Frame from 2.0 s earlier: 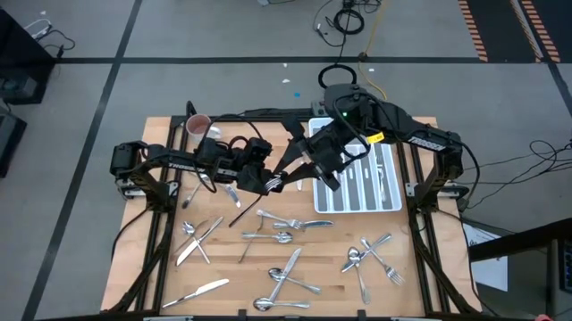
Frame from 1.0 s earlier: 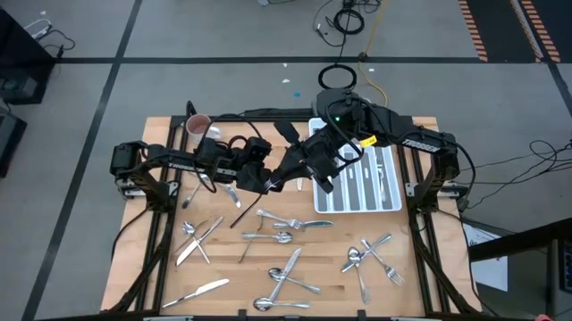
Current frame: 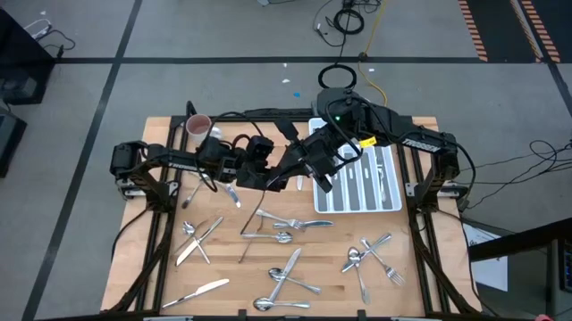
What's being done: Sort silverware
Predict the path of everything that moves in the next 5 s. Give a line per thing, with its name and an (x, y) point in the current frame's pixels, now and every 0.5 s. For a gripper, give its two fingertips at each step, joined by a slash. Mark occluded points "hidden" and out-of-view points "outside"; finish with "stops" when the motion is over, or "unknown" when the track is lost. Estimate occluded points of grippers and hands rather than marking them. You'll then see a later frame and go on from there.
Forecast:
silver fork: (260, 203) (269, 193) (279, 182) (291, 164) (306, 162) (318, 165) (324, 169) (323, 161) (331, 161) (350, 160) (368, 160)
robot's left gripper: (279, 191)/(266, 189) (277, 180)/(263, 179) (277, 175)/(264, 175) (277, 168)/(265, 168) (277, 170)/(264, 170) (276, 174)/(264, 173) stops
robot's right gripper: (273, 179)/(273, 179) (285, 171)/(285, 171) (299, 159)/(299, 159) (308, 138)/(308, 138) (322, 137)/(322, 137) (331, 141)/(331, 141) (331, 144)/(331, 144) (329, 137)/(329, 137) (337, 139)/(337, 139) (353, 142)/(353, 142) (373, 141)/(373, 141)

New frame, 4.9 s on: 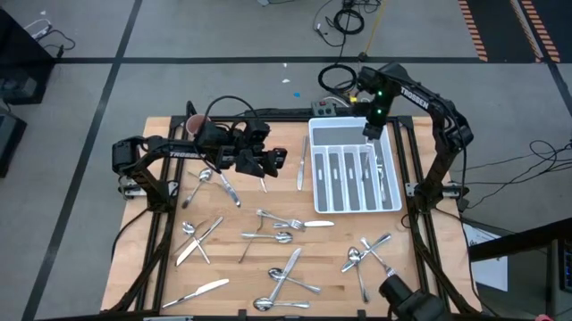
silver fork: (367, 159) (370, 163) (380, 172) (391, 180) (394, 183) (389, 180) (385, 177) (384, 174) (384, 177) stops
robot's left gripper: (276, 177)/(264, 178) (278, 177)/(265, 178) (278, 177)/(265, 178) (278, 177)/(265, 178) (283, 177)/(272, 179) (285, 171)/(273, 172) (285, 171)/(273, 172) (284, 171)/(273, 172) (284, 171)/(273, 173) (289, 148)/(278, 150) (288, 144)/(287, 148)
robot's right gripper: (370, 140)/(370, 140) (374, 146)/(374, 146) (382, 146)/(382, 146) (396, 165)/(396, 165) (398, 165)/(398, 165) (389, 160)/(389, 160) (380, 151)/(380, 151) (380, 154)/(380, 154) (379, 154)/(380, 152) (370, 132)/(371, 129) (356, 116)/(356, 112)

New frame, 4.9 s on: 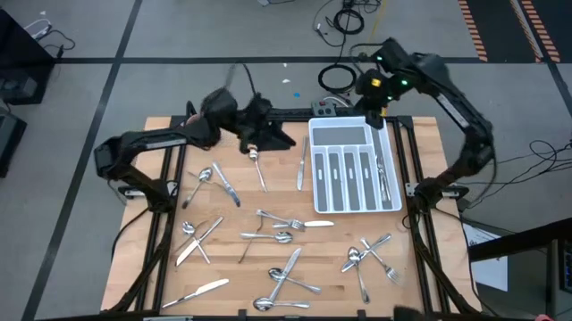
robot's left gripper: (294, 144)/(289, 148) (244, 174)/(250, 179) (236, 217)/(240, 225) (233, 219)/(242, 227) (236, 223)/(246, 228) (238, 228)/(246, 234) (239, 230)/(247, 234) (242, 230)/(248, 234) (245, 233)/(252, 237) stops
robot's right gripper: (354, 114)/(354, 111) (362, 125)/(362, 121) (359, 135)/(359, 131) (358, 141)/(358, 137) stops

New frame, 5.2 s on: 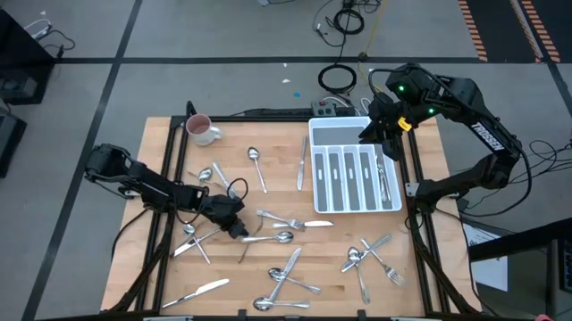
robot's left gripper: (248, 235)/(248, 235) (243, 237)/(247, 241) (243, 239)/(246, 242) (245, 237)/(247, 239) (243, 238)/(246, 242) (247, 241)/(250, 245) (246, 241)/(250, 244) (247, 238)/(250, 241) (241, 243)/(243, 247) (232, 243)/(234, 249) (230, 239)/(233, 244)
robot's right gripper: (360, 143)/(359, 139) (360, 143)/(359, 139) (360, 143)/(359, 139) (360, 143)/(360, 139) (360, 143)/(360, 139) (360, 143)/(360, 139) (359, 141)/(359, 137) (313, 193)/(311, 189) (284, 223)/(281, 220) (271, 236)/(269, 233) (274, 248)/(269, 239)

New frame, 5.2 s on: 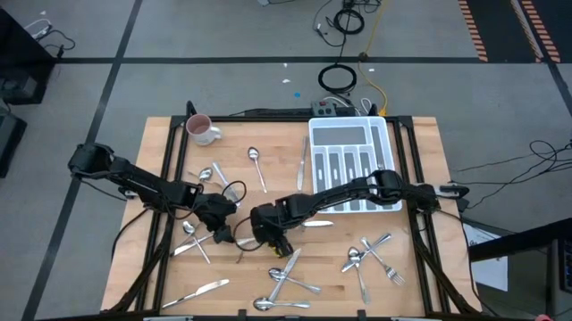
silver spoon: (265, 239) (264, 240) (264, 241) (264, 238) (277, 233) (297, 226) (356, 192) hidden hidden (352, 182) (352, 182)
robot's left gripper: (231, 237)/(234, 243) (232, 233)/(234, 240) (232, 232)/(235, 238) (233, 230)/(235, 237) (233, 230)/(236, 236) (233, 230)/(236, 237) (234, 230)/(237, 236) (236, 225)/(241, 230) (238, 221)/(243, 227) stops
robot's right gripper: (268, 244)/(264, 234) (267, 248)/(264, 238) (264, 247)/(262, 237) (268, 236)/(268, 235) (277, 235)/(277, 235) (305, 210)/(305, 210) (370, 170)/(370, 170) (367, 162)/(367, 162) (354, 170)/(354, 170) (353, 179)/(353, 179) (353, 179)/(350, 178)

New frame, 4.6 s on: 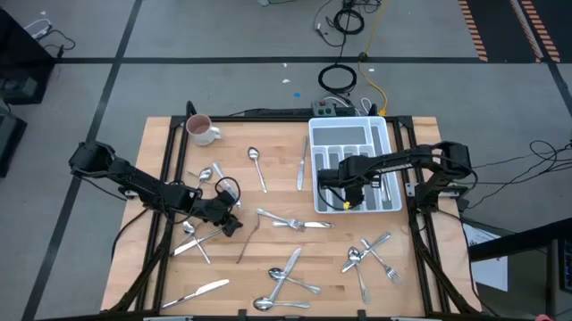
silver spoon: (358, 272) (358, 272) (358, 272) (358, 272) hidden hidden (357, 273) (354, 271) (341, 266) (313, 251) (305, 241)
robot's left gripper: (238, 221)/(243, 226) (238, 219)/(243, 225) (249, 220)/(252, 225) (264, 217)/(263, 222) (266, 213)/(265, 218) (266, 213)/(265, 218) (265, 214)/(265, 220) (266, 211)/(266, 217) (268, 206)/(266, 217) (276, 197)/(275, 211) (275, 205)/(273, 218)
robot's right gripper: (352, 179)/(352, 179) (354, 178)/(349, 177) (340, 166)/(337, 161) (346, 216)/(347, 209) (360, 270)/(368, 264) (353, 274)/(367, 267) (356, 269)/(356, 269) (351, 269)/(351, 269) (342, 265)/(342, 265) (311, 252)/(311, 252) (300, 241)/(300, 241)

